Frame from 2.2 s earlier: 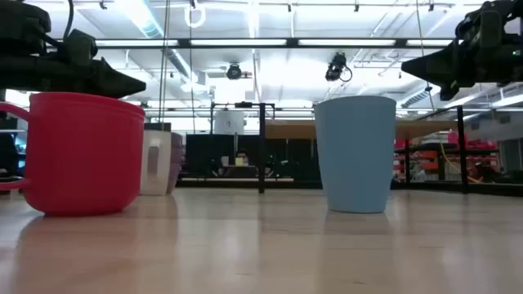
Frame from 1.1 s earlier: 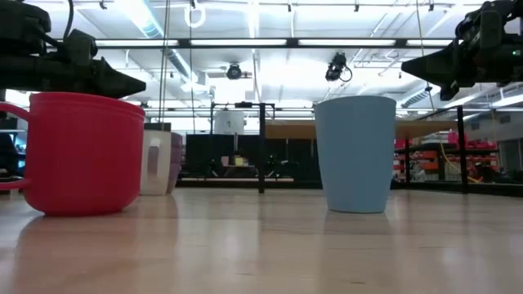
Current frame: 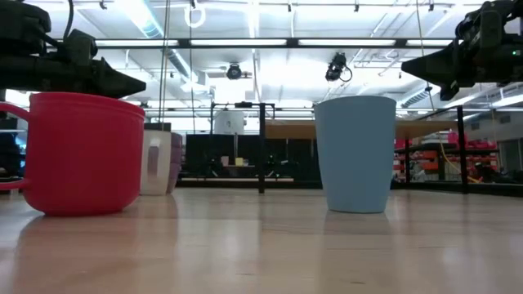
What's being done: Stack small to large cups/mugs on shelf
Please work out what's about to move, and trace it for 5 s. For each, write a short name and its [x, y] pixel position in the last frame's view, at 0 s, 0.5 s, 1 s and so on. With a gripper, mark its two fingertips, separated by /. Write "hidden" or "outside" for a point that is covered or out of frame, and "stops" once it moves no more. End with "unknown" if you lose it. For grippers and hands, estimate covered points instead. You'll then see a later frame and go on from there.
red mug: [77, 154] [77, 154] [77, 154] [77, 154] [77, 154] [77, 154] [77, 154] [78, 154] [95, 152] [100, 151] [103, 151]
robot's left gripper: [146, 90]/[146, 88] [147, 84]/[147, 82] [130, 6]/[128, 2] [151, 44]/[149, 39] [141, 88]/[141, 84] [100, 106]/[100, 102] [61, 142]/[61, 138] [64, 152]/[63, 147] [79, 153]/[78, 148] [89, 139]/[88, 134] [89, 139]/[88, 133]
robot's right gripper: [401, 68]/[401, 69] [402, 60]/[401, 61] [414, 3]/[414, 4] outside [319, 0]/[318, 3] [294, 1]/[293, 4] [273, 46]/[272, 48] [270, 48]/[269, 50] [282, 44]/[281, 47] [326, 57]/[324, 60] outside

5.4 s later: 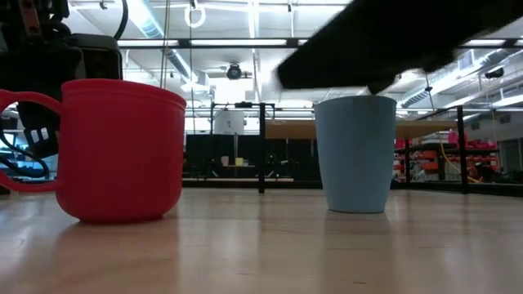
light blue cup: [355, 154] [321, 147] [352, 169] [362, 170] [370, 169] [371, 168] stops
robot's left gripper: [91, 135]/[90, 128] [94, 130]/[92, 124] [97, 128]/[95, 121] [102, 128]/[100, 122] [113, 129]/[111, 123] [119, 128]/[118, 123] [123, 124]/[122, 119] [137, 61]/[136, 57] [125, 65]/[123, 61] [122, 91]/[121, 89] [120, 103]/[119, 101]
robot's right gripper: [275, 81]/[276, 83] [192, 83]/[195, 84] [271, 98]/[272, 98] [310, 17]/[310, 22] [427, 59]/[419, 71] [420, 161]/[414, 160] [425, 165]/[419, 164] [495, 171]/[480, 171] [521, 168]/[500, 168] [515, 49]/[491, 64] [447, 33]/[436, 38]

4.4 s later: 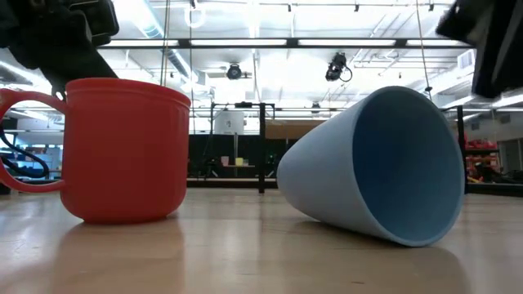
light blue cup: [373, 167] [374, 167] [372, 167] [357, 165] [319, 146] [314, 85] [373, 80] [426, 103] [469, 121] [513, 155] [507, 154]
robot's left gripper: [122, 91]/[121, 89] [120, 99]/[120, 97] [119, 111]/[119, 109] stops
robot's right gripper: [508, 80]/[487, 91] [446, 31]/[434, 39] [456, 127]/[444, 121] [406, 142]/[401, 136] [363, 141]/[363, 140] [352, 69]/[352, 69] [392, 68]/[392, 69] [446, 87]/[446, 87] [479, 94]/[479, 95] [521, 119]/[521, 119] [514, 121]/[513, 122]

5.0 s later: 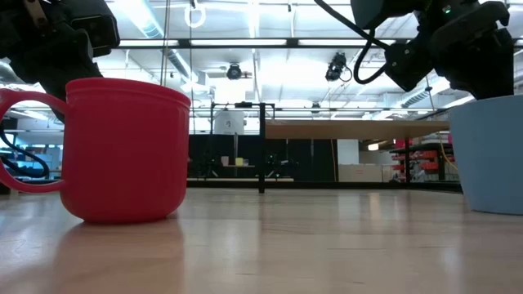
red mug: [109, 151] [109, 151] [109, 151] [132, 151] [166, 152] [222, 155] [257, 158] stops
robot's left gripper: [121, 111]/[120, 108] [119, 114]/[118, 111] [56, 135]/[55, 132] [23, 168]/[18, 163] [132, 132]/[129, 127] [198, 144]/[198, 140] [211, 150]/[211, 147] [212, 141]/[212, 137] stops
robot's right gripper: [514, 121]/[513, 122] [469, 81]/[469, 84] outside [389, 6]/[382, 23] [350, 35]/[346, 49] [306, 109]/[308, 116] [305, 123]/[307, 128] [317, 61]/[315, 74] [300, 81]/[298, 92] [309, 109]/[313, 112] [271, 141]/[280, 142]

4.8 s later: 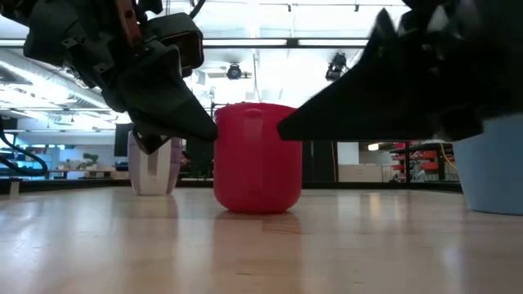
red mug: [257, 158] [257, 158] [257, 158] [263, 145] [292, 85] [320, 24] hidden hidden [392, 14] [393, 61] [391, 71]
robot's left gripper: [214, 139]/[214, 134] [214, 139]/[214, 134] [214, 139]/[214, 134] [214, 139]/[213, 134] [213, 139]/[213, 135] [201, 156]/[201, 153] [201, 156]/[201, 153] [202, 156]/[202, 153] [204, 155]/[204, 153] [215, 155]/[215, 153] [221, 155]/[221, 153]
robot's right gripper: [283, 132]/[291, 134] [257, 145]/[267, 147] [239, 136]/[249, 140] [231, 133]/[240, 137] [235, 135]/[237, 136] outside outside outside outside [378, 40]/[378, 41] [374, 56]/[374, 56]

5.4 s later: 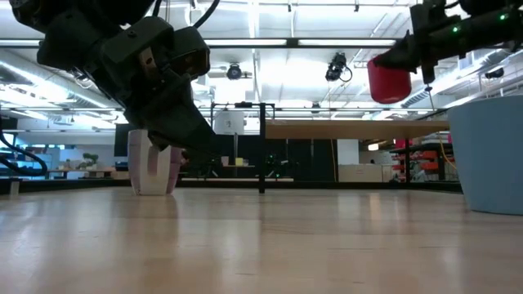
red mug: [389, 78] [393, 100] [394, 104] stops
robot's left gripper: [221, 154]/[222, 153] [222, 154]/[222, 153] [226, 155]/[226, 153] [227, 155]/[227, 153] [227, 155]/[227, 153] [227, 155]/[227, 153] [227, 156]/[227, 153] [230, 157]/[231, 155] stops
robot's right gripper: [374, 63]/[374, 64] [377, 92]/[378, 93] [377, 93]/[379, 97] [377, 91]/[381, 97] [379, 98]/[384, 103] [382, 96]/[388, 100] [394, 94]/[401, 98] [401, 70]/[405, 72] [374, 11]/[374, 11] [360, 45]/[360, 45] [369, 79]/[369, 79]

